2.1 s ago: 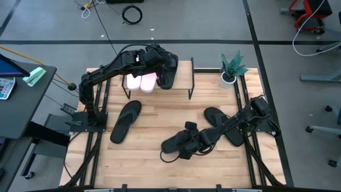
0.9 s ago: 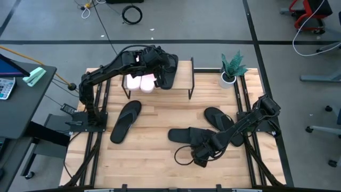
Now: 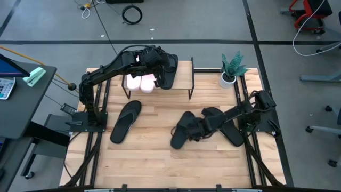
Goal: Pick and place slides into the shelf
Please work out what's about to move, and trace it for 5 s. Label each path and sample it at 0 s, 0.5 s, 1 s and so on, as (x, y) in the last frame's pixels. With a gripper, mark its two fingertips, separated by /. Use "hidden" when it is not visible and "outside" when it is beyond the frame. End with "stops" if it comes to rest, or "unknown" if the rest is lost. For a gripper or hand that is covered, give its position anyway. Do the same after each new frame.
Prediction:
black slide sandal: (183, 130) (183, 130) (183, 130) (183, 130) (183, 130) (185, 123) (184, 119) (184, 118) (184, 116) (183, 112) (182, 113)
robot's right gripper: (197, 121)/(197, 121) (198, 117)/(198, 117) (187, 134)/(187, 133) (186, 130)/(187, 125) (186, 129)/(187, 123) (187, 119)/(188, 115) (186, 116)/(187, 113) (185, 116)/(186, 111) (183, 114)/(184, 109) (182, 107)/(183, 104) (179, 109)/(179, 109)

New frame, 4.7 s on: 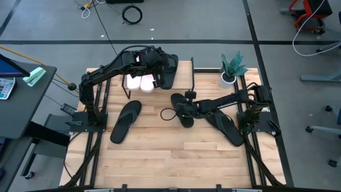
black slide sandal: (182, 110) (182, 115) (182, 100) (184, 72) (184, 67) (184, 67) stops
robot's left gripper: (162, 66)/(162, 66) (162, 66)/(162, 66) (155, 58)/(155, 58) (150, 57)/(150, 57) (152, 65)/(152, 65) stops
robot's right gripper: (182, 104)/(183, 104) (177, 117)/(177, 117) (189, 88)/(189, 88) (187, 62)/(187, 61) (188, 60)/(188, 60) (188, 62)/(188, 62) (184, 65)/(186, 62) (183, 66)/(185, 63) (179, 67)/(179, 66) (178, 67)/(178, 67) (179, 70)/(179, 70)

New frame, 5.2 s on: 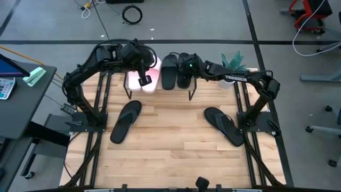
black flip-flop: (126, 122) (126, 122) (126, 122) (126, 122) (126, 121) (125, 120) (138, 115) (144, 105) stops
robot's left gripper: (151, 64)/(151, 64) (144, 77)/(144, 78) (134, 119)/(134, 120) (134, 133)/(134, 134) (130, 123)/(133, 127) (130, 121)/(133, 124) (143, 117)/(144, 117) (148, 101)/(149, 101) (147, 99)/(149, 102) (147, 113)/(150, 115) (138, 118)/(138, 118)
robot's right gripper: (179, 71)/(179, 70) (186, 90)/(186, 89) (191, 120)/(191, 120) (192, 120)/(192, 120) (192, 112)/(192, 111) (192, 109)/(192, 108) stops

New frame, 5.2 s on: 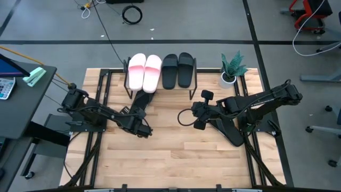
black flip-flop: (142, 103) (142, 103) (143, 102) (144, 99) (146, 96) (147, 92) stops
robot's left gripper: (138, 117)/(138, 117) (135, 117)/(135, 117) (138, 116)/(138, 116) (144, 112)/(144, 113) (144, 105)/(144, 105) (150, 104)/(150, 105) (155, 106)/(155, 107) (156, 107)/(156, 107) (156, 107)/(156, 108) (156, 108)/(157, 109) (157, 115)/(157, 115)
robot's right gripper: (191, 108)/(191, 108) (191, 108)/(191, 108) (191, 108)/(191, 108) (191, 108)/(191, 108) (191, 108)/(191, 108) (192, 108)/(192, 108) (210, 135)/(210, 135) (221, 139)/(221, 139) (225, 137)/(228, 134) (224, 133)/(226, 130) (222, 132)/(224, 128)

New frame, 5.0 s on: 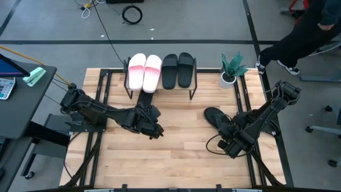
black flip-flop: (224, 126) (223, 126) (221, 125) (217, 127) (213, 129) (209, 131) (207, 131) (206, 129) (205, 127) stops
robot's right gripper: (222, 132)/(224, 128) (222, 130)/(224, 126) (217, 132)/(219, 129) (207, 130)/(207, 130) (198, 137)/(198, 136) (205, 143)/(207, 139) (202, 138)/(205, 133) (200, 131)/(202, 126) (198, 127)/(201, 123) (201, 128)/(202, 127) (206, 131)/(208, 129)

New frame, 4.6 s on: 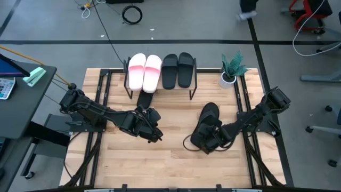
black flip-flop: (205, 124) (205, 124) (205, 124) (209, 126) (194, 139) (178, 121) (175, 117) (175, 119) (175, 120) (175, 128) (175, 128)
robot's left gripper: (158, 117)/(158, 118) (158, 118)/(158, 118) (158, 118)/(158, 119) (158, 119)/(159, 119) (156, 123)/(156, 124) (151, 119)/(152, 119) (150, 119)/(150, 119) (149, 118)/(149, 119) (149, 119)/(149, 120) (148, 126)/(148, 127) (152, 130)/(152, 131)
robot's right gripper: (201, 132)/(202, 131) (208, 129)/(210, 126) (212, 121)/(215, 116) (216, 116)/(218, 114) (195, 130)/(195, 130) (179, 109)/(179, 109) (177, 104)/(177, 103) (173, 105)/(174, 104) (172, 109)/(174, 106) (180, 127)/(181, 126) (186, 139)/(186, 138)

